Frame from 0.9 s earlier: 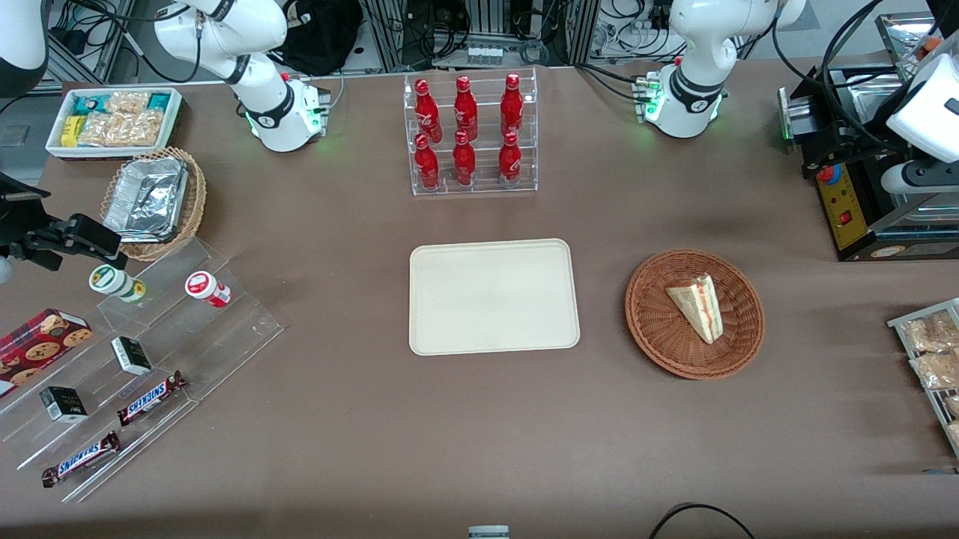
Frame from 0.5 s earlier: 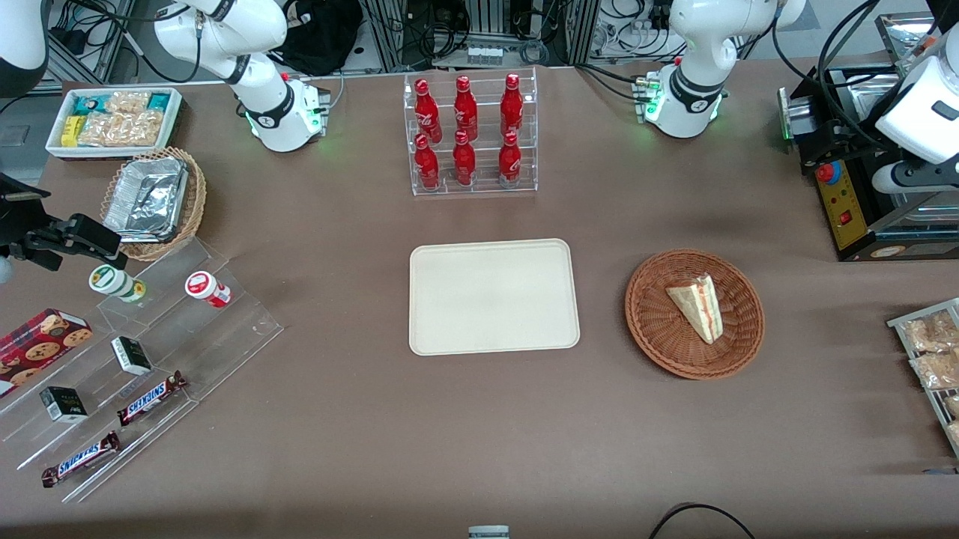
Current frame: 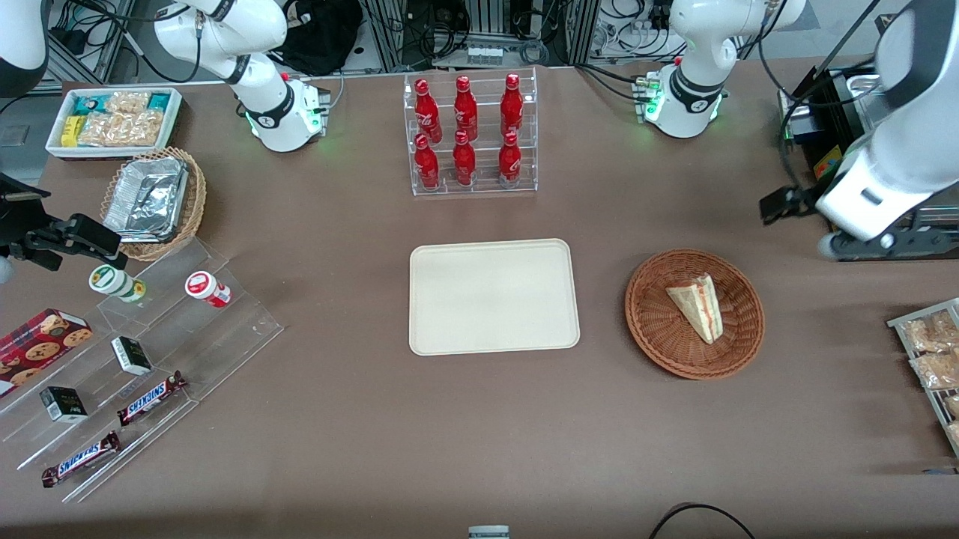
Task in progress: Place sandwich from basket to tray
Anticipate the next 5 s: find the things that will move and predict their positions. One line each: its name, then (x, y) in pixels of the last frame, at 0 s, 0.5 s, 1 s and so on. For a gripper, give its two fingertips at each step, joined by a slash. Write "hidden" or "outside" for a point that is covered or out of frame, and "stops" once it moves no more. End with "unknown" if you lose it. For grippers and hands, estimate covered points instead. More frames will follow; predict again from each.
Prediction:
triangular sandwich: (698, 307) (698, 307) (698, 307) (698, 307) (698, 307) (701, 304) (686, 298) (611, 299) (536, 299) (493, 299) (493, 299)
gripper: (769, 219)/(829, 215) (724, 270)/(769, 255) (702, 282)/(740, 264) (689, 296)/(724, 279) (678, 302)/(711, 286) (688, 297)/(701, 291) (685, 278)/(694, 275) (567, 271)/(574, 270) (500, 282)/(508, 282) (490, 282)/(498, 283) (483, 285)/(505, 286)

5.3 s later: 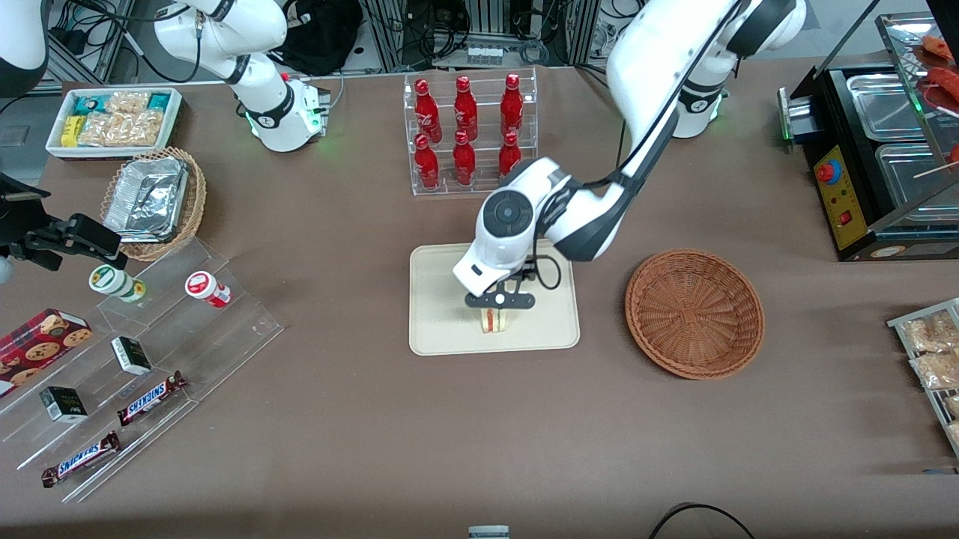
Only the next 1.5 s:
gripper: (477, 280)/(517, 280) (551, 252)/(602, 244) (684, 232)/(741, 220) (807, 202)/(869, 194)

